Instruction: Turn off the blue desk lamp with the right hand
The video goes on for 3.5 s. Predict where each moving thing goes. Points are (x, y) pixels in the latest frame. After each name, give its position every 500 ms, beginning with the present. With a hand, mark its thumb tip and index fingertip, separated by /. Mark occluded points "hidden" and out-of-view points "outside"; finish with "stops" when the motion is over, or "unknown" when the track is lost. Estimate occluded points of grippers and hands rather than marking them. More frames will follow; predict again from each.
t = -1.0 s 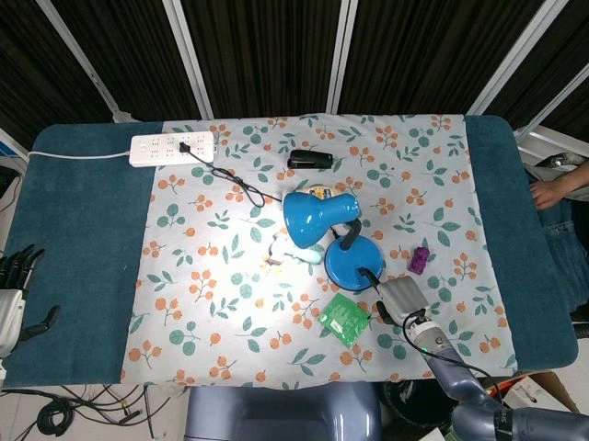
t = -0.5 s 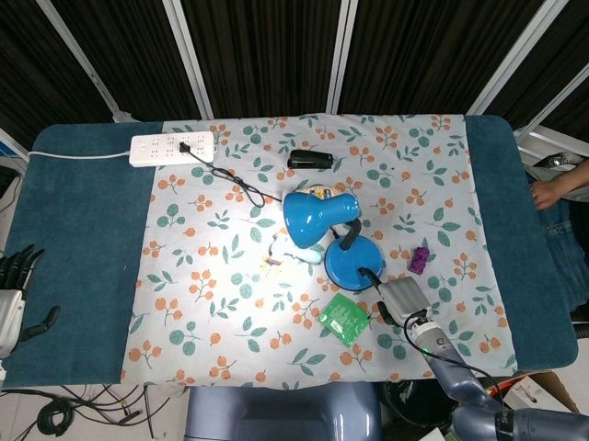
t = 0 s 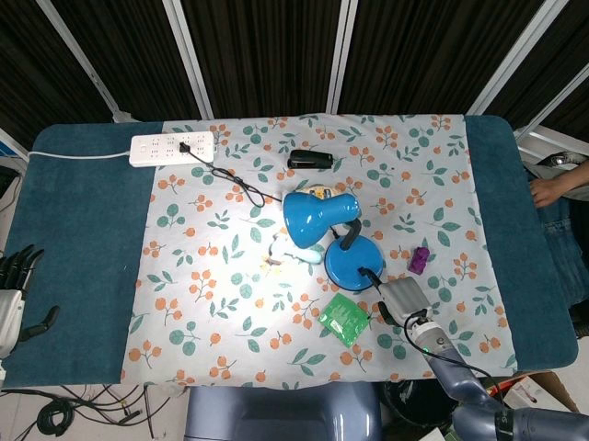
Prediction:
right robot hand: (381, 303)/(360, 270) (382, 304)/(360, 269) (380, 304)/(360, 270) (378, 304)/(360, 269) (378, 304)/(360, 270) (379, 302)/(361, 270) (387, 298)/(371, 259) (398, 293)/(387, 243)
human hand on the left: (535, 208)/(528, 199) (536, 202)/(529, 198) (535, 202)/(528, 198) (537, 209)/(530, 204) (539, 217)/(531, 211) stops

